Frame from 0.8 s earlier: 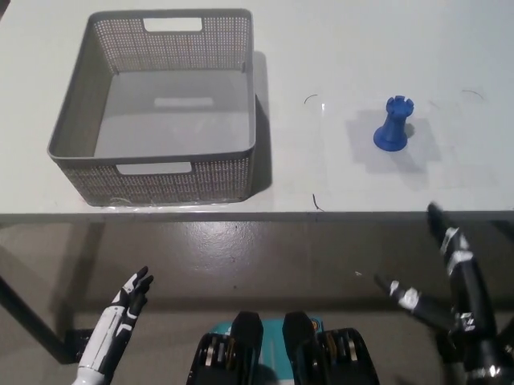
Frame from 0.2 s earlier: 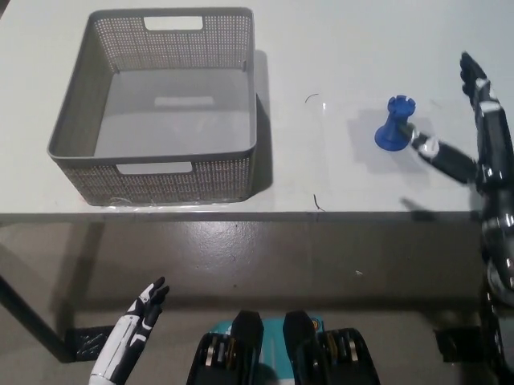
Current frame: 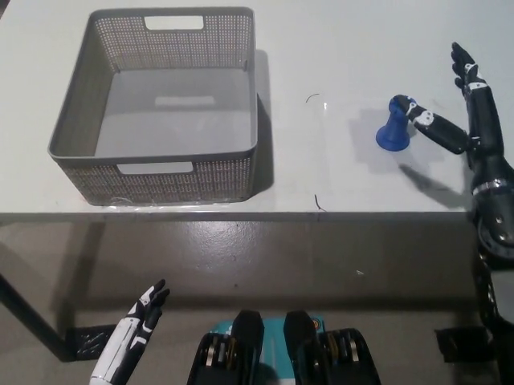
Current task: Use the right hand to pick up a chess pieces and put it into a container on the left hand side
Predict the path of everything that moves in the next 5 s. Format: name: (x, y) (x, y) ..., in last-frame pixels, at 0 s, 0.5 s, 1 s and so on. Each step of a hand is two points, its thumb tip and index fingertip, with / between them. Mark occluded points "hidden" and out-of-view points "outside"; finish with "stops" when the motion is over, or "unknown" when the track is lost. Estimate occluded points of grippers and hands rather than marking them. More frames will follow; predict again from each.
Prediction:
blue rook chess piece: (394, 124) (394, 124) (394, 124) (394, 124) (394, 124) (415, 134) (405, 94) (360, 38) (258, 11) (172, 46) (167, 80)
left robot hand: (160, 310)/(169, 290) (160, 311)/(169, 291) (160, 311)/(169, 291) (160, 309)/(169, 289) (161, 306)/(169, 286) (159, 301)/(167, 280) (157, 298)/(166, 278) (157, 298)/(165, 277) (158, 299)/(166, 278) (160, 299)/(168, 278) (162, 297)/(170, 277)
right robot hand: (395, 98)/(455, 44) (381, 90)/(428, 62) (373, 107)/(417, 85) (369, 111)/(413, 88) (370, 110)/(413, 88) (397, 117)/(405, 100) (386, 82)/(390, 61) (343, 32)/(347, 19) (233, 5)/(234, 0) (143, 42)/(138, 12) (145, 82)/(139, 38)

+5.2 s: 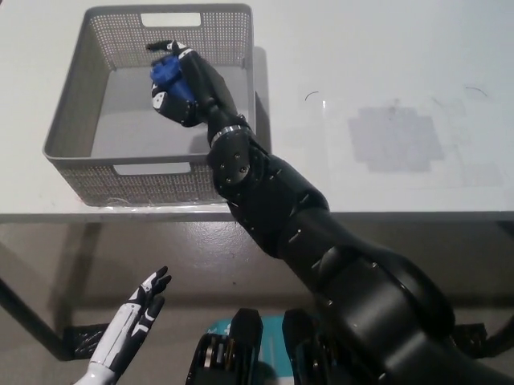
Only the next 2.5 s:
blue rook chess piece: (176, 83) (128, 162) (122, 176) stops
right robot hand: (155, 86)/(147, 47) (134, 95)/(163, 35) (150, 76)/(186, 4) (226, 56)/(283, 1) (323, 130)/(388, 62) (366, 246)/(420, 173)

